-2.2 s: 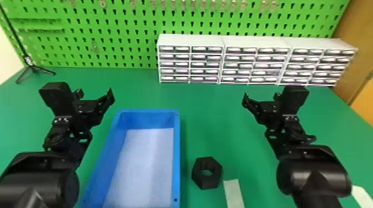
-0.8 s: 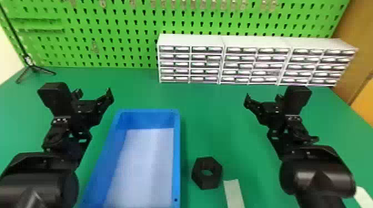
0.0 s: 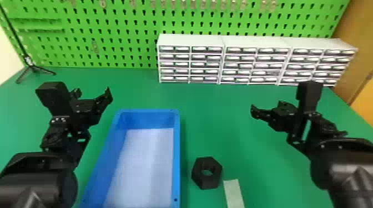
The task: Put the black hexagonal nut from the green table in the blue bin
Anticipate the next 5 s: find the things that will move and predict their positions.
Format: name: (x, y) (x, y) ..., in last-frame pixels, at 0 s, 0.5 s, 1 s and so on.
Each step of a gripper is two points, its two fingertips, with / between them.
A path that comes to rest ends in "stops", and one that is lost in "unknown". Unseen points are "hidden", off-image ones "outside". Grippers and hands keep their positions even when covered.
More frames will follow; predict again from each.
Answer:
robot's left gripper: (79, 89)/(107, 88) (77, 88)/(104, 87) (74, 88)/(102, 87) (75, 87)/(103, 87) (71, 87)/(99, 88) (69, 87)/(98, 88) (70, 86)/(99, 87) (70, 87)/(99, 87) (70, 87)/(99, 87) (71, 87)/(100, 88) (74, 86)/(102, 87)
robot's right gripper: (252, 106)/(276, 103) (259, 112)/(282, 103) (258, 127)/(275, 110) (253, 155)/(261, 131) (245, 172)/(247, 144) (240, 176)/(241, 147) (242, 175)/(243, 146) (240, 176)/(241, 146) (237, 176)/(237, 146) (225, 177)/(224, 146) (215, 176)/(214, 145)

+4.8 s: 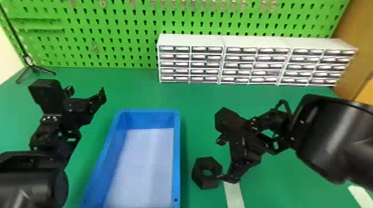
black hexagonal nut: (207, 173) (207, 173) (207, 173) (207, 173) (208, 172) (208, 170) (209, 166) (211, 160) (222, 140) (211, 117) (194, 95)
robot's right gripper: (218, 178)/(217, 146) (214, 171)/(214, 142) (203, 163)/(205, 136) (201, 163)/(203, 138) (206, 165)/(208, 141) (206, 165)/(208, 145) (205, 158)/(206, 152) (209, 155)/(209, 148) (220, 134)/(221, 128) (220, 104)/(221, 99) (193, 88)/(194, 82)

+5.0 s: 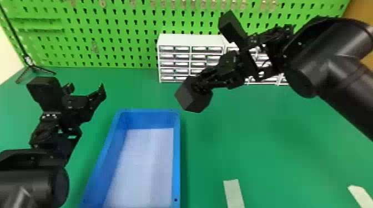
black hexagonal nut: (194, 95) (165, 115) (136, 135) (138, 156) (136, 162) (129, 166) (135, 169) (139, 171) stops
robot's right gripper: (193, 88)/(194, 82) (155, 108)/(157, 102) (135, 127)/(137, 120) (137, 147)/(139, 140) (136, 153)/(137, 146) (137, 155)/(141, 138) (141, 160)/(147, 130) (141, 159)/(147, 129) (142, 155)/(148, 126) (157, 114)/(167, 90) (187, 74)/(203, 59)

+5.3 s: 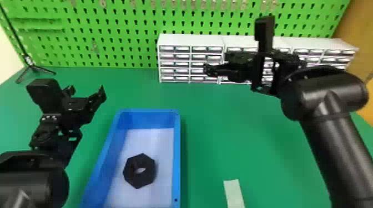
robot's left gripper: (73, 86)/(101, 86) (74, 87)/(102, 87) (77, 87)/(104, 87) (80, 87)/(107, 87) (81, 88)/(108, 87) (82, 87)/(109, 87) (87, 85)/(114, 85) (90, 86)/(116, 86) (89, 85)/(115, 85) (87, 87)/(113, 87) (87, 89)/(114, 90)
robot's right gripper: (202, 66)/(222, 56) (224, 76)/(247, 72) (231, 86)/(257, 84) (243, 90)/(271, 91) (244, 94)/(274, 95) (245, 93)/(275, 94) (246, 96)/(276, 97) (246, 97)/(276, 97) (244, 98)/(274, 99) (246, 100)/(275, 101) (247, 102)/(277, 103)

